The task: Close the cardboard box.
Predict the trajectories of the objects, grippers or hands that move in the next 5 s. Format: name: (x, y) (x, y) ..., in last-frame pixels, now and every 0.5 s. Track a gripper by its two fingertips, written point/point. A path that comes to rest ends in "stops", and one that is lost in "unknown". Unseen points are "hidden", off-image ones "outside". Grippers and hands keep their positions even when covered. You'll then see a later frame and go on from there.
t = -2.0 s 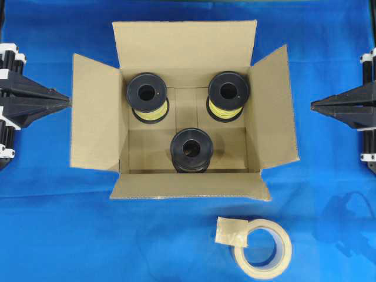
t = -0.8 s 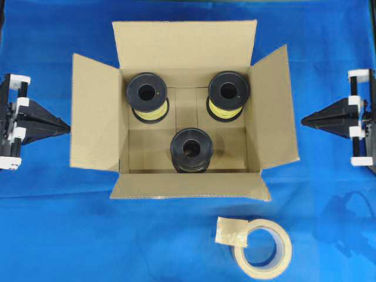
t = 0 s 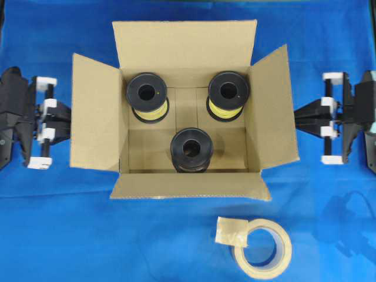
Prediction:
cardboard box: (187, 115) (187, 112) (187, 111) stops
robot's left gripper: (94, 127)/(94, 130) (126, 115)/(126, 118) (147, 112)/(147, 114) (155, 118)/(155, 120) (181, 97)/(181, 100) (204, 66)/(205, 69) (208, 66)/(209, 69) stops
robot's right gripper: (281, 123)/(281, 119) (245, 117)/(245, 113) (227, 116)/(227, 112) (221, 119)/(222, 115) (219, 119)/(220, 115) (219, 121)/(220, 116) (219, 122)/(220, 117) (219, 122)/(219, 118) (233, 133)/(233, 128) (269, 206)/(267, 200) (264, 237)/(262, 232)

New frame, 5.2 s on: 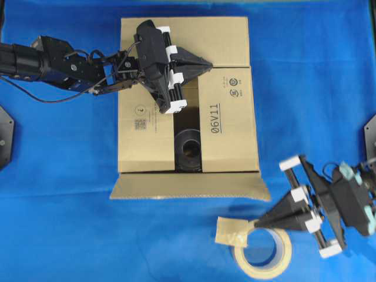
cardboard box: (187, 109) (187, 102) (187, 102) (187, 100) (187, 98) (187, 98) (187, 98) (187, 98) (187, 100) (188, 117) (188, 123)
robot's left gripper: (208, 66)/(209, 68) (208, 67)/(209, 69) (208, 67)/(209, 70) (207, 66)/(208, 68) (199, 31)/(199, 33) outside outside (178, 5)/(179, 7) (174, 8)/(175, 10) (162, 49)/(163, 51) (152, 94)/(153, 96)
robot's right gripper: (261, 231)/(259, 226) (247, 170)/(246, 164) (240, 144)/(240, 140) (238, 144)/(238, 139) (237, 144)/(237, 139) (237, 143)/(237, 139) (236, 143)/(237, 139) (236, 143)/(237, 139) (236, 141)/(236, 137) stops

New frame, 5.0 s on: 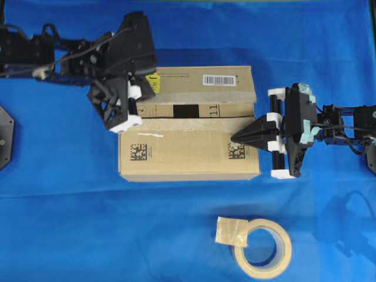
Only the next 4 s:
robot's left gripper: (152, 94)/(153, 96) (146, 108)/(147, 110) (145, 110)/(146, 112) (145, 111)/(146, 113) (141, 109)/(142, 111) (132, 118)/(132, 120) (134, 118)/(134, 121) stops
robot's right gripper: (235, 140)/(236, 135) (236, 139)/(236, 135) (234, 123)/(235, 119) (234, 116)/(235, 112) stops

